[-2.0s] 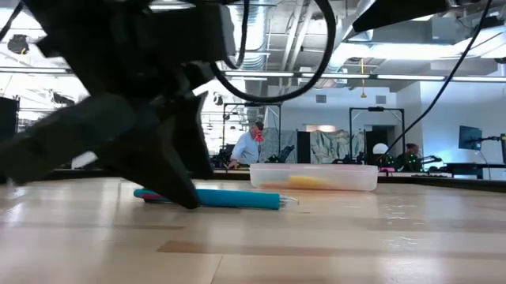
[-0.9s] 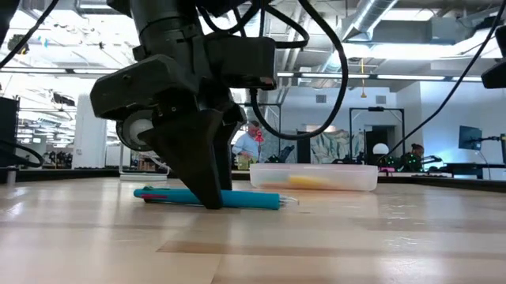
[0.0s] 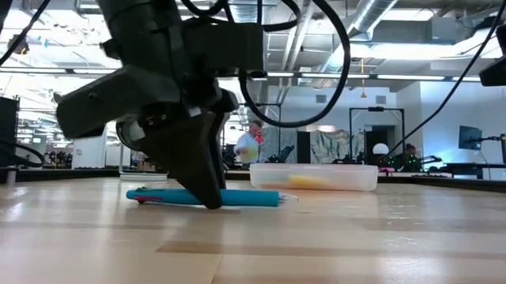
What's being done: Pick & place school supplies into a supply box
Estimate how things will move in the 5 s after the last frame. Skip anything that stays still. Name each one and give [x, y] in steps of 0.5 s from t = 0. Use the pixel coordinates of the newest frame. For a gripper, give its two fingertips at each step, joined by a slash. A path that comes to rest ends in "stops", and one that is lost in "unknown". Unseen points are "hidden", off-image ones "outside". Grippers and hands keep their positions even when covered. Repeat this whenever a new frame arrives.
teal pen: [210, 197] [205, 188] [206, 185] [219, 166] [274, 145] [305, 113] [301, 131] [298, 149] [294, 167] [292, 182] [299, 186]
translucent supply box with orange lid: [314, 177] [314, 177] [314, 177] [314, 177] [314, 177] [314, 177] [314, 177] [314, 177] [314, 177] [316, 178] [325, 180]
robot's left gripper: [213, 217]/[210, 220] [215, 192]/[213, 197] [216, 187]/[214, 192] [228, 170]/[227, 175] [277, 145]/[278, 149] [311, 112]/[312, 115] [310, 128]/[311, 130] [304, 136]/[309, 143] [291, 164]/[294, 169] [282, 176]/[283, 179] [279, 184]/[278, 186]
robot's right gripper: outside/[491, 81] outside/[484, 81] [470, 86]/[454, 89] [470, 86]/[454, 89] [467, 155]/[451, 150] [449, 170]/[439, 161] [443, 152]/[435, 144] [442, 130]/[434, 124] [437, 45]/[431, 44] [470, 1]/[460, 3] outside

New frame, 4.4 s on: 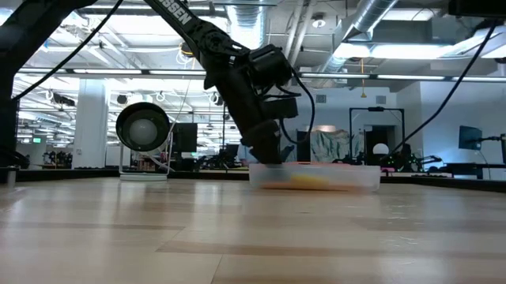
teal pen: [291, 181] [298, 185] [304, 189] [308, 192] [308, 192] [308, 192] [308, 192] [312, 192] [312, 192] [296, 191] [284, 189]
translucent supply box with orange lid: [315, 177] [323, 179] [332, 181] [336, 183] [337, 183] [337, 183] [337, 183] [341, 183] [333, 184] [294, 184] [253, 184]
robot's left gripper: [283, 174]/[285, 177] [280, 182]/[279, 184] [276, 192]/[270, 195] [276, 191]/[269, 197] [304, 158]/[302, 163] [301, 154]/[302, 158] [281, 159]/[282, 165] [262, 169]/[261, 174] [254, 174]/[250, 178] [240, 178]/[232, 182] [227, 180]/[212, 184]
robot's right gripper: [462, 6]/[453, 8] outside [457, 2]/[452, 3] [440, 23]/[435, 24] [415, 125]/[406, 122] [426, 160]/[414, 154] [433, 185]/[421, 179] [438, 210]/[429, 203] [430, 205]/[425, 199] [410, 193]/[408, 188] [383, 191]/[384, 186]

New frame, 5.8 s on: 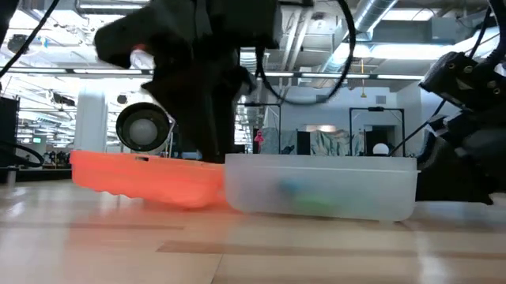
translucent supply box with orange lid: [245, 185] [245, 185] [245, 185] [245, 185] [245, 185] [244, 185] [240, 185] [240, 185] [246, 177] [255, 164] [265, 151]
robot's left gripper: [229, 164]/[212, 167] [175, 97]/[162, 99] [119, 146]/[105, 152] [115, 176]/[103, 180] [136, 175]/[125, 178] [140, 189]/[128, 193] [138, 190]/[124, 193] [138, 189]/[124, 193] [146, 175]/[131, 178] [157, 141]/[144, 141] [177, 96]/[165, 93]
robot's right gripper: [391, 201]/[390, 195] [429, 207]/[421, 200] [415, 203]/[408, 196] [396, 212]/[388, 206] [397, 215]/[388, 208] [386, 217]/[379, 211] [386, 221]/[372, 206] [391, 222]/[376, 208] [391, 222]/[377, 209] [391, 222]/[376, 209] [382, 220]/[368, 207]

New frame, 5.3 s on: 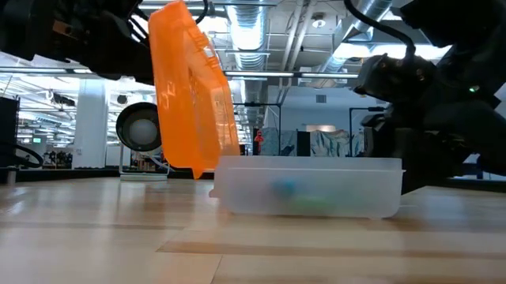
teal pen: [284, 189] [267, 187] [251, 186] [238, 185] stops
translucent supply box with orange lid: [270, 144] [262, 145] [253, 146] [250, 153] [257, 168] stops
robot's left gripper: [190, 73]/[178, 68] [196, 71]/[186, 66] [203, 80]/[197, 72] [238, 100]/[233, 93] [251, 88]/[245, 80] [198, 25]/[204, 21] outside outside outside outside outside
robot's right gripper: [368, 215]/[356, 202] [337, 201]/[329, 190] [324, 197]/[319, 188] [320, 193]/[314, 184] [359, 187]/[351, 179] [369, 34]/[359, 41] outside outside outside outside outside

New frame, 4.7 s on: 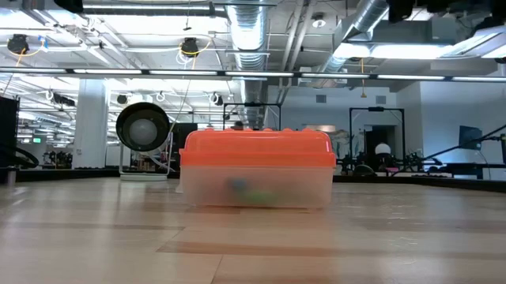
robot's left gripper: outside outside [123, 16]/[105, 4] [134, 52]/[121, 44] [134, 58]/[119, 50] [136, 62]/[124, 54] [137, 62]/[124, 55] [132, 62]/[115, 50] [136, 70]/[125, 63] stops
robot's right gripper: outside outside outside/[392, 7] [416, 39]/[395, 47] [421, 45]/[401, 53] [414, 53]/[398, 61] [415, 59]/[399, 65] stops

